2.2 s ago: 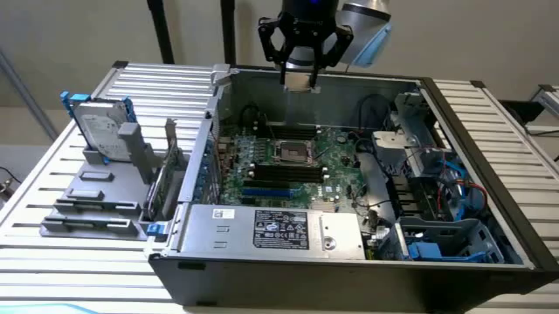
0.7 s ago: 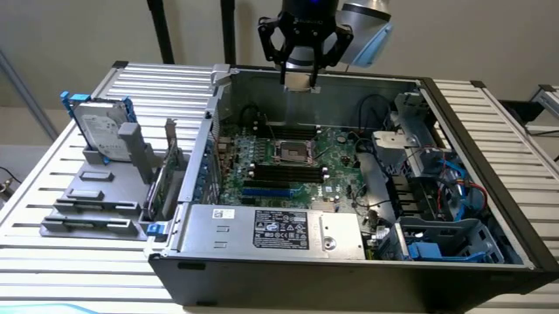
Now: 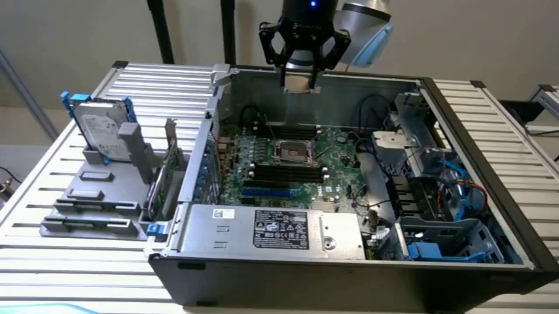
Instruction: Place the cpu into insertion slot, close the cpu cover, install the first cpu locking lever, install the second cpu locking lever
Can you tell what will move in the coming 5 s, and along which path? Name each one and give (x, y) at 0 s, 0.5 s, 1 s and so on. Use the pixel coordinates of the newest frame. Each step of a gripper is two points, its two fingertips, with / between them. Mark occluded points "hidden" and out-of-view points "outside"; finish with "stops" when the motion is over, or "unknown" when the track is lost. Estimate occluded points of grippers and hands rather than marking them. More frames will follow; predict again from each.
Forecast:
silver cpu chip: (297, 84) (300, 86) (302, 88) (303, 92) (303, 95) (302, 98) (302, 101) (301, 105) (301, 108) stops
gripper: (308, 87)/(284, 84) (311, 88)/(287, 86) (313, 92)/(290, 90) (314, 96)/(290, 93) (314, 100)/(291, 96) (313, 103)/(291, 98) (313, 107)/(291, 101) (313, 110)/(292, 103) (313, 114)/(293, 106) (312, 117)/(293, 108) (312, 119)/(294, 109)

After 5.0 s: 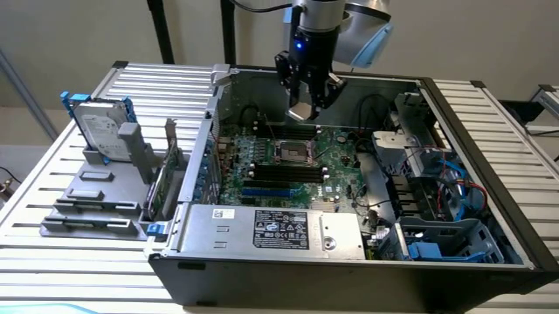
gripper: (312, 119)/(294, 109) (312, 119)/(296, 109) (312, 120)/(297, 109) (311, 121)/(298, 109) (311, 122)/(299, 109) (310, 123)/(300, 109) (310, 123)/(301, 110) (309, 124)/(303, 110) (308, 124)/(304, 111) stops

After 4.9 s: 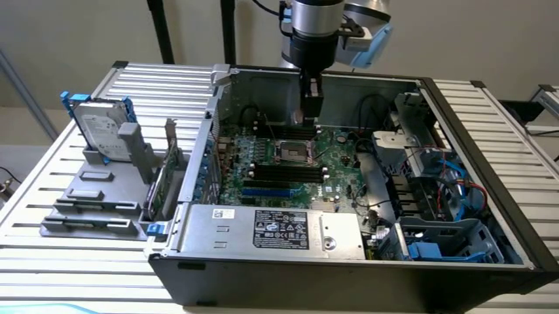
silver cpu chip: (303, 118) (302, 121) (301, 125) (300, 128) (299, 131) (298, 135) (297, 138) (296, 141) (296, 143) stops
gripper: (307, 127)/(305, 114) (305, 132)/(303, 118) (302, 134)/(300, 120) (302, 138)/(300, 123) (301, 141)/(299, 127) (301, 145)/(299, 130) (300, 148)/(298, 134) (300, 152)/(298, 137) (299, 155)/(297, 140) stops

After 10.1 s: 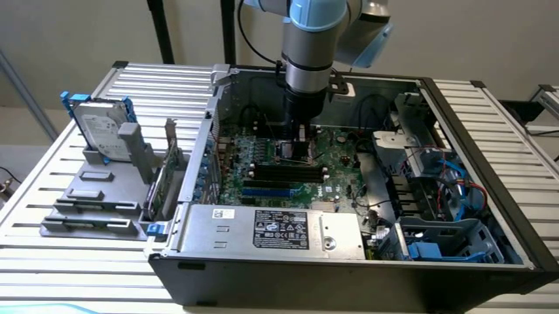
gripper: (295, 163)/(295, 149) (295, 163)/(295, 149) (295, 164)/(295, 149) (295, 164)/(295, 148) (296, 163)/(295, 146) (296, 157)/(295, 140) (291, 152)/(291, 139) (280, 150)/(280, 144) (273, 147)/(273, 147) stops

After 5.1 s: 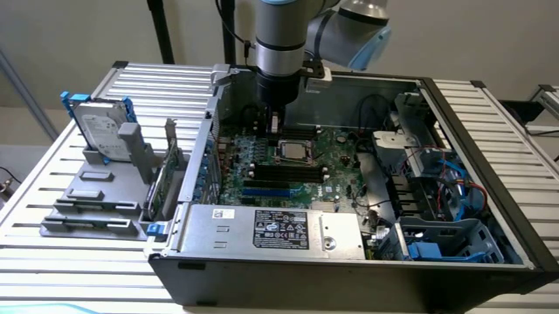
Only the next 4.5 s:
gripper: (273, 147)/(273, 146) (273, 147)/(273, 146) (275, 147)/(275, 146) (286, 146)/(286, 145) (296, 142)/(296, 142) (308, 138)/(308, 138) (320, 135)/(320, 135) (331, 134)/(331, 134) (341, 134)/(341, 133) (343, 135)/(343, 135)

